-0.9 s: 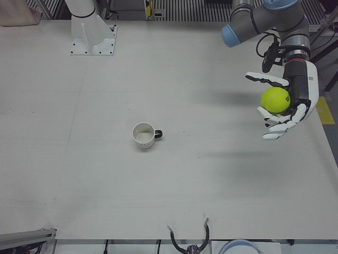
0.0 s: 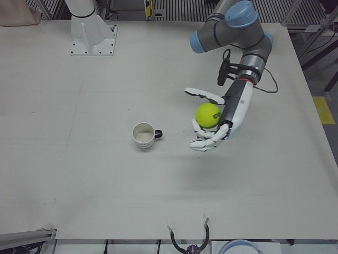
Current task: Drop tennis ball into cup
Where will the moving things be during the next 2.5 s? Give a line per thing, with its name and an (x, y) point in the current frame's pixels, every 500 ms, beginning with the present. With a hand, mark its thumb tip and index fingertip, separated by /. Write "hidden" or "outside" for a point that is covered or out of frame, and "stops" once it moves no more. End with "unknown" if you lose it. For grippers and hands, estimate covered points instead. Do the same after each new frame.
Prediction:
yellow tennis ball: (208, 115) (173, 124) (143, 131) (143, 134) (144, 136) (146, 137)
five-fingered robot hand: (184, 91)/(190, 145) (155, 101)/(157, 155) (129, 111)/(128, 164) (130, 112)/(129, 165) (171, 107)/(182, 169) (212, 101)/(235, 173)

